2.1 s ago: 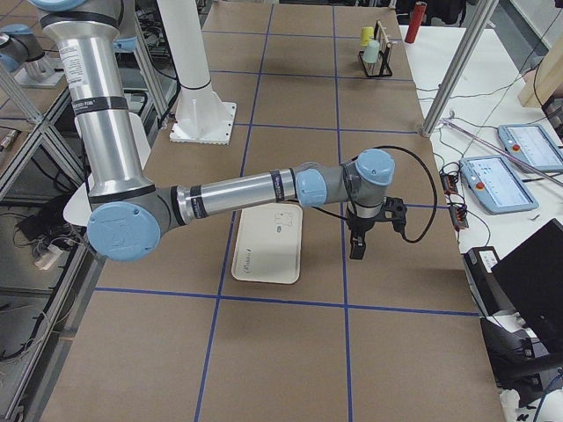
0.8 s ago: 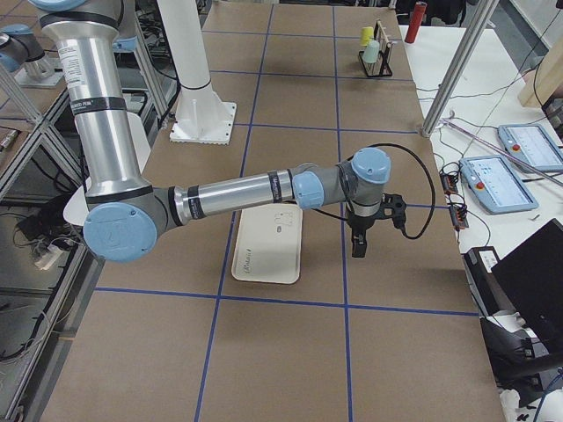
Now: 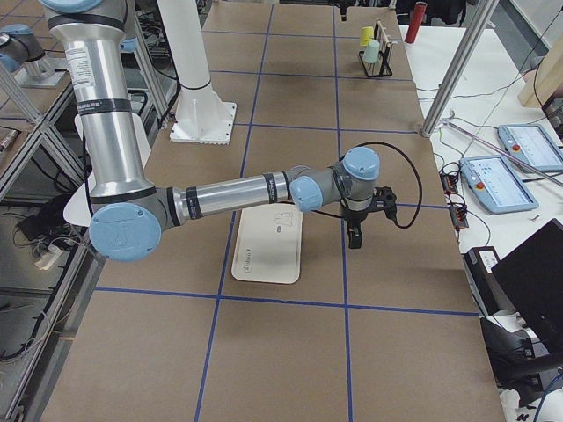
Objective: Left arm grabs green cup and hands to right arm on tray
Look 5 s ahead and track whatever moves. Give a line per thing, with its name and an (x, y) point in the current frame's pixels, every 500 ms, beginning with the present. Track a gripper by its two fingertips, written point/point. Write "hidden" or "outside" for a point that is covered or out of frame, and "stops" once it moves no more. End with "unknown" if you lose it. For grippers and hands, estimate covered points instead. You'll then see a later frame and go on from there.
pale green cup: (371, 52) (371, 52) (371, 52) (371, 52) (371, 52) (371, 52) (371, 52) (371, 45) (371, 32) (362, 36) (348, 50)
left gripper (near arm): (355, 248)/(355, 243) (354, 248)/(354, 243) (354, 248)/(354, 243) (355, 249)/(355, 244) (355, 250)/(355, 245) (355, 251)/(355, 246) (355, 251)/(355, 246) (355, 249)/(355, 244) (355, 246)/(355, 241) (354, 221)/(354, 216) (351, 180)/(351, 175)
right gripper (far arm): (343, 21)/(344, 18) (356, 34)/(357, 30) (366, 44)/(367, 40) (367, 48)/(369, 43) (369, 50)/(371, 45) (371, 51)/(373, 47) (372, 53)/(375, 49) (372, 46)/(376, 42) (372, 32)/(376, 28) (362, 33)/(368, 31) (345, 43)/(353, 48)

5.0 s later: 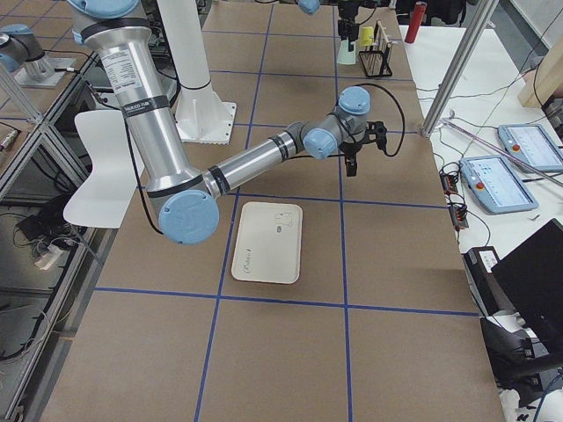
pale green cup: (347, 52) (339, 51) (332, 51) (323, 47) (315, 42) (306, 38) (300, 38) (296, 40) (292, 43) (290, 45) (290, 47)
left gripper (near arm): (351, 176)/(351, 171) (339, 143)/(338, 138) (327, 110)/(325, 105) (318, 94)/(317, 88) (308, 78)/(309, 71) (299, 62)/(301, 54) (296, 60)/(299, 51) (294, 58)/(296, 50) (291, 60)/(293, 51) (289, 61)/(291, 52) (288, 61)/(290, 54)
right gripper (far arm): (343, 44)/(352, 49) (333, 43)/(346, 47) (323, 42)/(339, 44) (314, 38)/(331, 39) (305, 34)/(323, 35) (297, 29)/(315, 30) (291, 30)/(310, 30) (286, 31)/(305, 31) (283, 34)/(303, 34) (280, 37)/(301, 36) (278, 39)/(302, 37)

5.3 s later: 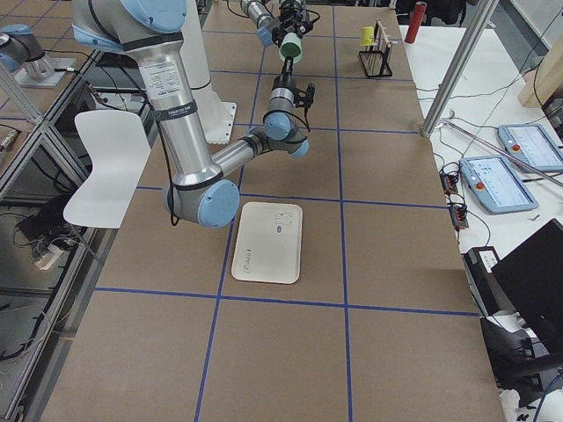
pale green cup: (290, 47) (291, 59) (299, 78) (312, 104) (325, 129) (322, 155) (306, 182) (290, 209) (281, 220) (272, 230) (270, 233)
left gripper (near arm): (288, 61)/(289, 55) (288, 72)/(290, 67) (297, 90)/(298, 85) (310, 114)/(311, 109) (324, 137)/(324, 132) (322, 164)/(322, 159) (305, 194)/(305, 189) (288, 225)/(288, 219) (280, 234)/(280, 228) (273, 242)/(273, 237) (274, 249)/(274, 240)
right gripper (far arm): (277, 40)/(303, 37) (281, 44)/(304, 34) (286, 48)/(307, 37) (291, 54)/(312, 43) (297, 60)/(317, 48) (305, 63)/(323, 53) (315, 63)/(330, 58) (325, 64)/(338, 63) (327, 63)/(339, 63) (328, 63)/(339, 63) (328, 58)/(338, 60)

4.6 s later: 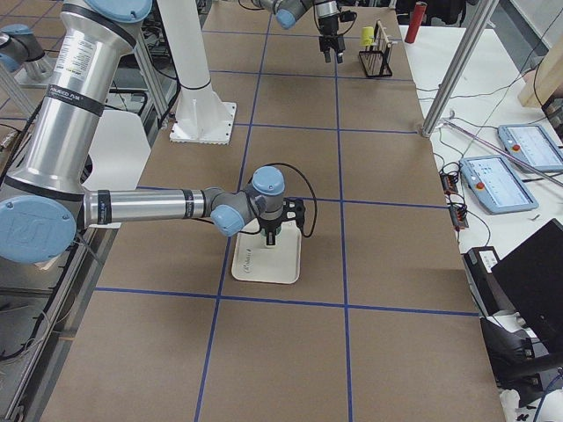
left gripper (near arm): (271, 244)/(271, 239) (276, 250)/(276, 240) (295, 247)/(295, 237) (317, 243)/(317, 234) (320, 244)/(320, 235) (322, 245)/(322, 237) (321, 252)/(321, 243) (318, 268)/(318, 259) (316, 275)/(316, 266) (316, 277)/(316, 269) (315, 280)/(315, 271)
right gripper (far arm): (328, 62)/(340, 62) (328, 57)/(337, 59) (323, 42)/(329, 44) (317, 27)/(320, 29) outside outside outside outside outside outside outside

